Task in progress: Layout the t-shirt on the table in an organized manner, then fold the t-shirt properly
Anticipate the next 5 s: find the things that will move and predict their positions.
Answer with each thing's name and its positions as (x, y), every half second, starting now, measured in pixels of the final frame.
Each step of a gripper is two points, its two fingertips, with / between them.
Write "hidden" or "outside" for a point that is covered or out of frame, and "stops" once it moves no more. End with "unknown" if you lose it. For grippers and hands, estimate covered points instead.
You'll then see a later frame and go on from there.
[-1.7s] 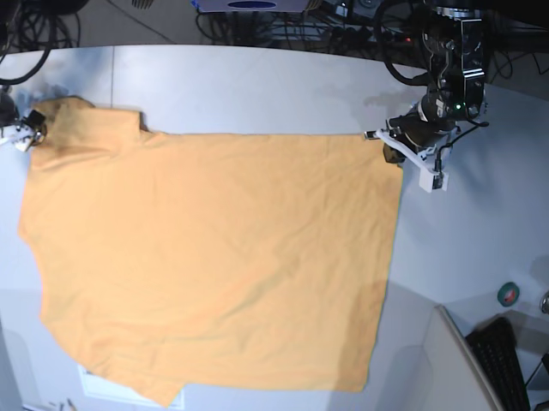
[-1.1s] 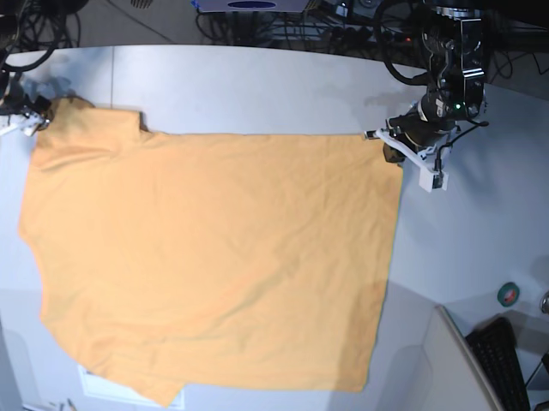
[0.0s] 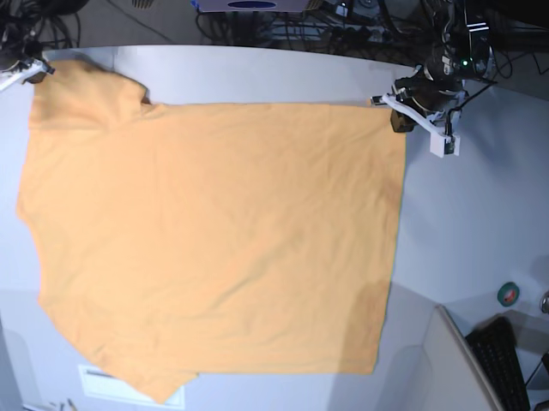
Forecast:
orange t-shirt: (206, 232) (208, 251) (210, 269) (211, 280) (211, 285) (213, 287) stops
robot's left gripper: (398, 130)/(397, 130) (405, 195)/(404, 195) (403, 230)/(402, 230) (400, 251)/(399, 252) (399, 268)/(398, 268) (401, 275)/(400, 275) (428, 282)/(389, 301) (431, 199)/(398, 227) (428, 188)/(395, 215) (428, 188)/(395, 214) (424, 193)/(393, 221)
robot's right gripper: (36, 84)/(36, 84) (18, 192)/(17, 191) (36, 249)/(36, 249) (43, 272)/(43, 272) (43, 282)/(43, 281) (41, 282)/(41, 281) (49, 299)/(32, 282) (30, 229)/(15, 202) (41, 195)/(38, 165) (40, 208)/(37, 184) (46, 194)/(46, 193)

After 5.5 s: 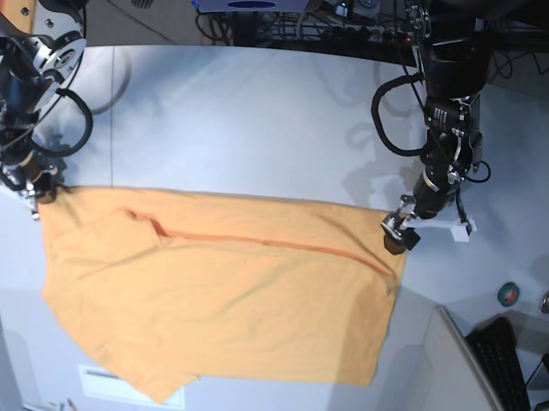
orange t-shirt: (214, 289) (214, 289) (214, 289) (213, 296) (208, 314) (212, 282) (215, 233) (221, 199) (232, 186) stops
robot's left gripper: (420, 214)/(392, 245) (414, 218)/(396, 238) (411, 223)/(394, 243) (400, 229)/(399, 230) (416, 311)/(415, 312) (410, 247)/(409, 248) (412, 150)/(411, 151) (419, 124)/(418, 125) (441, 125)/(439, 126) (439, 119)/(438, 120) (493, 103)/(475, 127)
robot's right gripper: (47, 195)/(47, 194) (47, 195)/(47, 194) (47, 195)/(47, 194) (44, 202)/(44, 201) (6, 283)/(6, 282) (16, 222)/(16, 221) (22, 140)/(22, 139) (31, 100)/(30, 99) (44, 80)/(44, 80) (47, 80)/(47, 79) (16, 82)/(11, 63)

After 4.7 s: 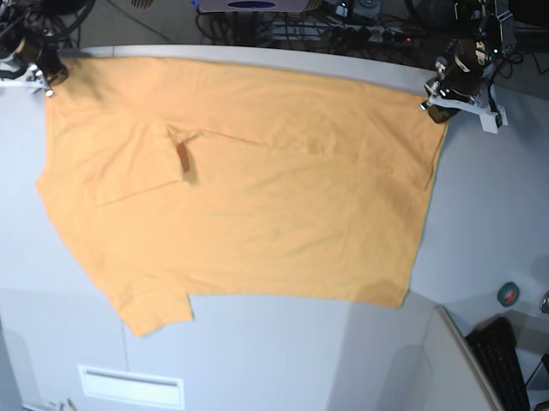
robot's left gripper: (443, 115)/(435, 120) (515, 104)/(500, 130) (497, 157)/(473, 176) (488, 158)/(463, 175) (485, 152)/(461, 169) (432, 188)/(398, 194) (450, 190)/(416, 196) (466, 190)/(433, 198) (465, 183)/(432, 191) (464, 177)/(432, 185) (464, 178)/(432, 186)
robot's right gripper: (54, 84)/(47, 68) outside (35, 234)/(20, 222) (56, 231)/(35, 219) (57, 226)/(57, 225) (57, 236)/(56, 235) (83, 203)/(82, 203) (109, 192)/(85, 186) (102, 256)/(84, 237) (123, 270)/(108, 260) (98, 276)/(83, 264)

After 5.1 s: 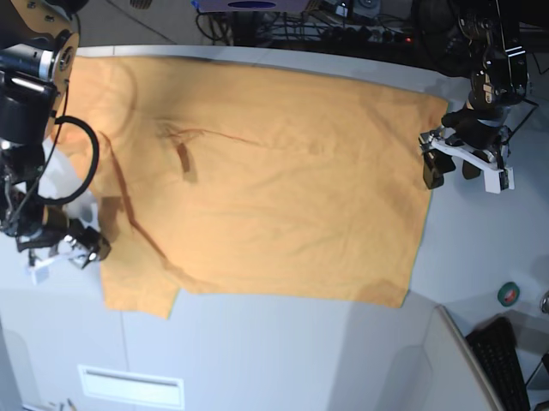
orange t-shirt: (244, 182) (244, 182) (244, 182) (244, 182) (245, 181) (245, 180) (245, 174) (244, 170) stops
robot's left gripper: (464, 177)/(431, 185) (464, 176)/(432, 184) (464, 177)/(432, 185) (472, 210)/(442, 219) (436, 240)/(406, 249) (410, 230)/(409, 230) (424, 214)/(423, 214) (430, 166)/(418, 167) (482, 212)/(456, 228) (459, 226)/(431, 236) (444, 226)/(416, 236)
robot's right gripper: (100, 263)/(80, 245) (113, 254)/(103, 246) (107, 255)/(106, 254) (116, 266)/(116, 266) (121, 270)/(120, 270) stops

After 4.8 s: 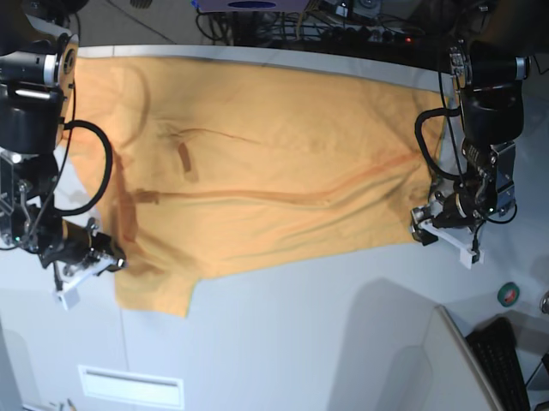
robot's left gripper: (443, 226)/(415, 236) (437, 234)/(408, 242) (414, 239)/(412, 240) (413, 271)/(410, 272) (411, 274)/(409, 274) (415, 262)/(413, 262) (414, 254)/(412, 254) (415, 255)/(412, 255) (421, 254)/(419, 254) stops
robot's right gripper: (118, 270)/(117, 270) (118, 270)/(117, 270) (118, 270)/(117, 270) (90, 300)/(89, 300) (99, 286)/(98, 286) (99, 289)/(98, 290) (101, 300)/(78, 304) (135, 233)/(134, 233) (110, 196)/(109, 196) (76, 229)/(76, 229) (106, 193)/(78, 199)

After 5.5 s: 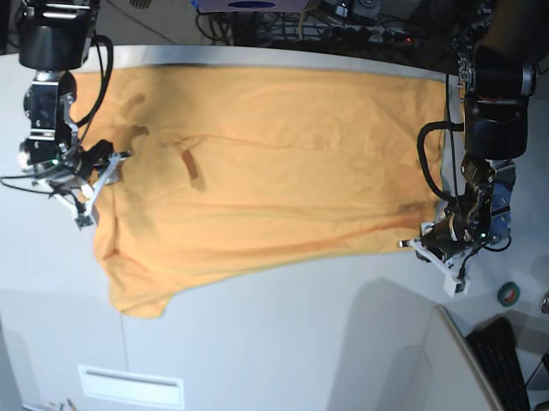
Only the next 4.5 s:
robot's left gripper: (421, 254)/(419, 254) (422, 254)/(419, 254) (422, 253)/(420, 254) (422, 254)/(420, 254) (426, 254)/(424, 254) (426, 254)/(424, 254) (425, 256)/(423, 256) (414, 262)/(411, 262) stops
robot's right gripper: (111, 186)/(89, 190) (101, 198)/(99, 198) (79, 218)/(77, 218) (73, 221)/(71, 221) (59, 230)/(57, 229) (76, 263)/(54, 261) (88, 207)/(88, 207) (90, 175)/(90, 175) (83, 258)/(81, 258) (110, 250)/(109, 250)

